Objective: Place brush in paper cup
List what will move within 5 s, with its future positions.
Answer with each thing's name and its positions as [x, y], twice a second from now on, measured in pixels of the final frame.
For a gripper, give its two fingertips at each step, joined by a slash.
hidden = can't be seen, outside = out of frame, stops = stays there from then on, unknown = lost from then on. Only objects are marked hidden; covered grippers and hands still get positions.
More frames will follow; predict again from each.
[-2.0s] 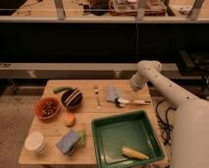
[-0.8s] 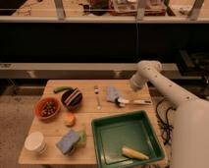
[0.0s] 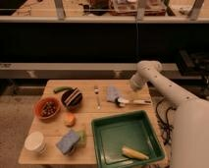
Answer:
white dish brush with dark bristles: [132, 102] [132, 102] [132, 102] [132, 102] [131, 99] [126, 93] [113, 90] [101, 91] [90, 94] [84, 96] [83, 97]
light blue cloth: [113, 94] [113, 94] [113, 94] [113, 94] [113, 94] [110, 94] [103, 96] [101, 102] [105, 107] stops
robot's right gripper: [129, 100]/[127, 84] [133, 102]/[130, 85] [135, 105]/[132, 90] [134, 103]/[133, 96] [133, 100]/[133, 97] [129, 93]/[128, 89] [116, 90]/[115, 86] [105, 89]/[103, 86] [91, 93]/[89, 90] [86, 95]/[83, 92] [86, 95]/[83, 92]

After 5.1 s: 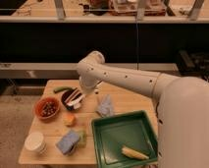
white dish brush with dark bristles: [83, 97] [72, 97] [48, 104] [37, 114] [34, 120] [30, 125] [31, 126] [33, 126] stops
robot's right gripper: [86, 95]/[83, 92] [75, 93]/[72, 90] [51, 96]/[47, 94] [39, 107]/[33, 106] [33, 115]/[27, 114] [29, 119]/[24, 118] [31, 120]/[25, 119] [32, 121]/[27, 120] [32, 122]/[26, 121] [37, 122]/[20, 120] [40, 122]/[16, 119]

